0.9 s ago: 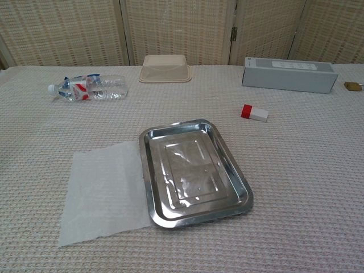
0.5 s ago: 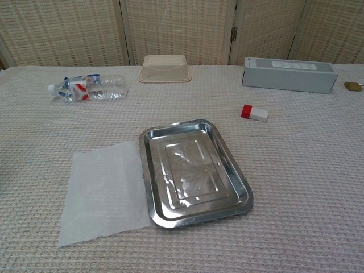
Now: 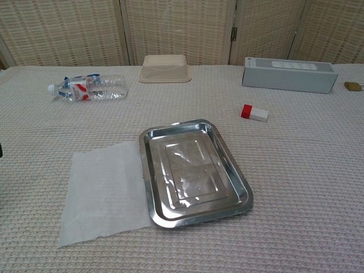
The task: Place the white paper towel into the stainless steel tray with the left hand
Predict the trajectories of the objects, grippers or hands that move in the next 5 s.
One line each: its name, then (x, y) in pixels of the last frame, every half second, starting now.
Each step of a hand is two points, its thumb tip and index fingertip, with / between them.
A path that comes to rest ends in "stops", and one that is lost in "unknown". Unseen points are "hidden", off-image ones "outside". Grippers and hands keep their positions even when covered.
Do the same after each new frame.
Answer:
white paper towel: (106, 192) (106, 192) (106, 192) (109, 189) (104, 180) (83, 131) (130, 141) (176, 155) (192, 165) (188, 169) (187, 173)
left robot hand: outside (39, 209)/(48, 181) (63, 206)/(70, 186) (81, 204)/(87, 184) (72, 188)/(77, 176) (48, 135)/(56, 120) (104, 138)/(109, 127) (150, 148)/(154, 142) (160, 159)/(177, 144) (154, 173)/(186, 136) (124, 175)/(158, 143)

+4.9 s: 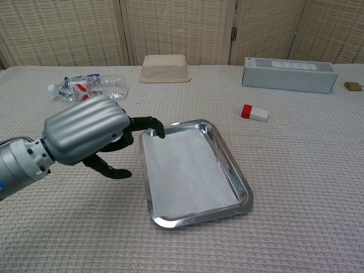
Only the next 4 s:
left robot hand: (131, 174)/(163, 138) (98, 179)/(135, 164) (100, 184)/(143, 170) (113, 198)/(159, 181) (119, 212)/(164, 195) (130, 206)/(174, 189) (117, 183)/(163, 160) (88, 153)/(138, 123) outside

